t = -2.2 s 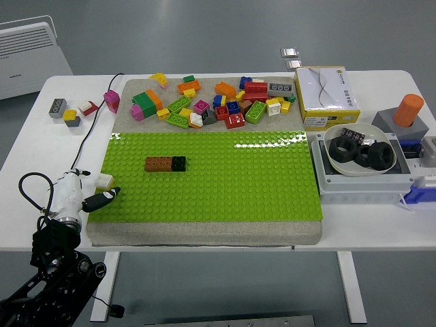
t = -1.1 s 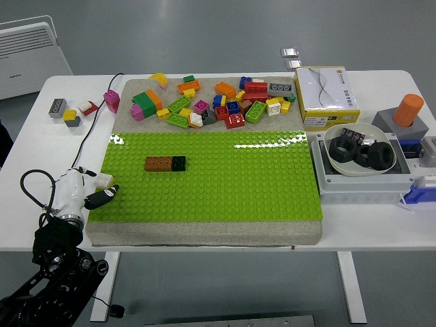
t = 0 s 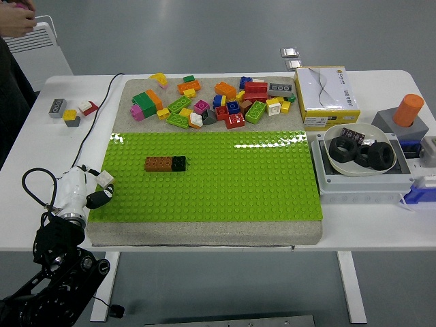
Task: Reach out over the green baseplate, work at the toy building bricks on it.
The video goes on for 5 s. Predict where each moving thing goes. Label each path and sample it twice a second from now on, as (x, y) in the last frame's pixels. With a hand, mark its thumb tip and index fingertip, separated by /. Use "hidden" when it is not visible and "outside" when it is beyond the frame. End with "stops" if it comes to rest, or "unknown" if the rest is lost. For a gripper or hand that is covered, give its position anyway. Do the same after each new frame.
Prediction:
white square brick: (105, 179) (113, 162) (133, 161) (129, 161) (133, 162) (137, 162) stops
pink square brick: (21, 6) hidden hidden hidden hidden hidden (47, 140) (64, 161) (91, 182) (103, 184) (103, 184)
pink square brick: hidden hidden hidden hidden hidden hidden (25, 135) hidden hidden (31, 153) hidden
red brick: hidden hidden hidden hidden (24, 24) (30, 35) hidden hidden hidden hidden hidden
white and black robot hand: (111, 185)/(99, 174) (117, 170)/(111, 155) (134, 169)/(133, 152) (130, 168)/(130, 153) (133, 169)/(134, 154) (137, 169)/(138, 154) (138, 170)/(140, 155) (139, 171)/(140, 156) (139, 171)/(141, 154) (140, 171)/(142, 152) (141, 166)/(143, 146)
human hand on the left: (25, 6)/(35, 14) (13, 2)/(19, 8) (11, 3)/(17, 7) (5, 4)/(11, 4) (5, 7)/(12, 7) (10, 3)/(18, 3) (32, 82)/(35, 73) (63, 170)/(67, 155) (70, 187)/(79, 173) (38, 161)/(46, 150) outside
human hand on the right: (25, 4)/(35, 10) outside outside outside (21, 21)/(31, 30) (29, 34)/(37, 39) (26, 47)/(31, 46) outside outside (29, 46)/(35, 44) outside

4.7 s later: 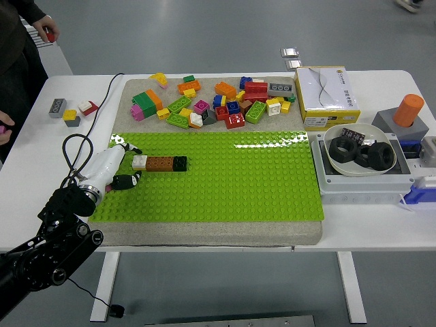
pink square brick: (1, 129) hidden hidden (50, 86) (74, 97) (80, 100) stops
red brick: (50, 37) hidden hidden (48, 80) (74, 91) (81, 94) stops
white and black robot hand: (140, 172)/(142, 153) (142, 161)/(144, 141) (153, 170)/(147, 144) (155, 161)/(142, 154) (154, 162)/(140, 159) (155, 166)/(141, 162) (153, 168)/(140, 162) (155, 152)/(142, 147) (155, 164)/(145, 153) (177, 179)/(169, 158) (184, 183)/(173, 160)
human hand on the right: (46, 42)/(55, 40) outside outside (42, 80)/(57, 86) (61, 91)/(78, 90) outside outside outside outside outside outside

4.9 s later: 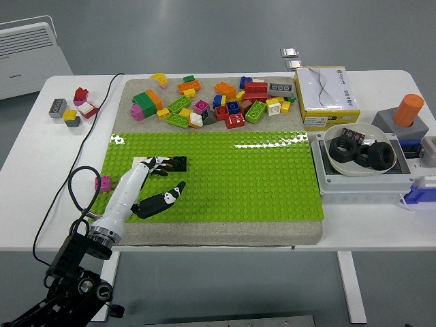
white and black robot hand: (184, 183)/(173, 159) (184, 183)/(175, 161) (185, 183)/(176, 161) (184, 181)/(175, 160) (165, 168)/(160, 152) (155, 164)/(151, 151) (149, 161)/(144, 149) (147, 162)/(143, 150) (145, 163)/(141, 151) (149, 169)/(147, 157) (132, 161)/(128, 150)

